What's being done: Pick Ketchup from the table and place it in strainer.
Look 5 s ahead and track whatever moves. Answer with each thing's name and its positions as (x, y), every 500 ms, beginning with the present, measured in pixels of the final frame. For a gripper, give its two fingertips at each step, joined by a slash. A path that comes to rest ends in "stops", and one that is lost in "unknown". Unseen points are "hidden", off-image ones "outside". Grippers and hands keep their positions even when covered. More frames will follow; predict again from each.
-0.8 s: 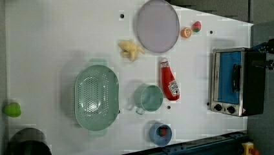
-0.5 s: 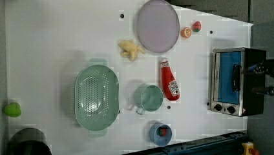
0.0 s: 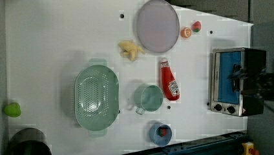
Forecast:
red plush ketchup bottle: (170, 81) (170, 81) (170, 81) (169, 81) (169, 80) (174, 81) (192, 82) (191, 81) (154, 91) (121, 98) (105, 100)
black two-finger gripper: (228, 77)/(241, 92) (202, 82)/(212, 90) (179, 87)/(187, 88) (167, 88)/(177, 88) (164, 87)/(171, 87) (170, 87)/(174, 87) (188, 88)/(192, 88) (186, 91)/(190, 91) (148, 101)/(153, 101) (114, 108)/(120, 107) (98, 108)/(108, 108)

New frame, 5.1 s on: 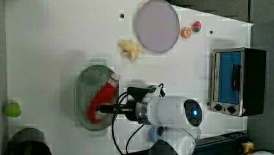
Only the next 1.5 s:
red plush ketchup bottle: (102, 99) (96, 98) stops
black two-finger gripper: (96, 108)/(107, 108) (114, 88)/(123, 90) (171, 62)/(184, 74) outside

